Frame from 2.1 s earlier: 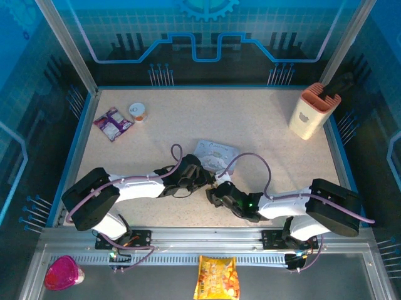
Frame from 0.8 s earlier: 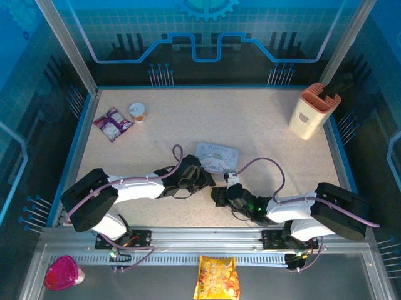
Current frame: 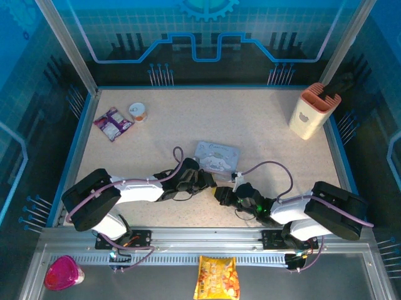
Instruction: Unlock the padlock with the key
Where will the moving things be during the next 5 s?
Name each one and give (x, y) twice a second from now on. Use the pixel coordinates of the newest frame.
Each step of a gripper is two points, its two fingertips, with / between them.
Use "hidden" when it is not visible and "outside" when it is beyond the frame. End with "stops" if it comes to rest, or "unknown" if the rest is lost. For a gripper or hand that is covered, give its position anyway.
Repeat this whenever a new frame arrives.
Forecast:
light blue cartoon tin box: (216, 160) (215, 161) (217, 159) (217, 159) (217, 159) (218, 158) (218, 156) (218, 157) (219, 155) stops
small black padlock: (214, 183) (217, 183) (215, 182) (214, 181) (212, 179) (213, 178) (216, 178) (221, 177) (226, 174) (229, 170) (230, 169)
robot's left gripper: (211, 182)/(213, 181) (200, 178)/(209, 173) (192, 163)/(204, 160) (193, 158)/(205, 157) (195, 156)/(207, 155) (196, 157)/(207, 155) (195, 158)/(206, 156) (198, 165)/(208, 163) (200, 168)/(211, 165) stops
robot's right gripper: (215, 189)/(216, 189) (220, 190)/(221, 190) (217, 189)/(220, 189) (216, 185)/(224, 185) (212, 184)/(223, 184) (216, 183)/(222, 183) (217, 184)/(220, 185) (220, 186)/(222, 187) (222, 178)/(224, 179) (226, 175)/(227, 176) (227, 172)/(228, 173)

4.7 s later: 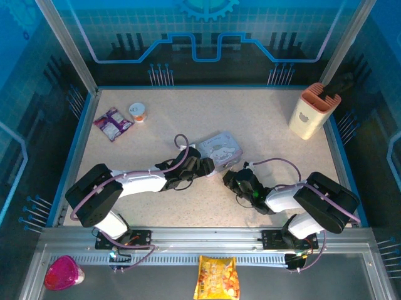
light blue cartoon tin box: (219, 153) (219, 152) (224, 141) (224, 139) stops
small black padlock: (229, 170) (230, 168) (234, 167) (229, 176) (225, 184) stops
robot's left gripper: (202, 168)/(212, 165) (202, 167)/(212, 164) (205, 151)/(216, 148) (200, 141)/(215, 141) (168, 146)/(184, 145) (150, 149)/(167, 146) (136, 147)/(156, 141) (119, 146)/(142, 139) (129, 145)/(152, 144) (130, 144)/(152, 145) (129, 137)/(150, 137)
robot's right gripper: (226, 175)/(227, 176) (227, 172)/(228, 173) (230, 173)/(232, 173) (231, 189)/(233, 189) (226, 193)/(228, 193) (221, 192)/(232, 192) (227, 186)/(244, 185) (251, 157)/(275, 156) (267, 159)/(291, 157) (262, 151)/(285, 148) (259, 143)/(281, 140)

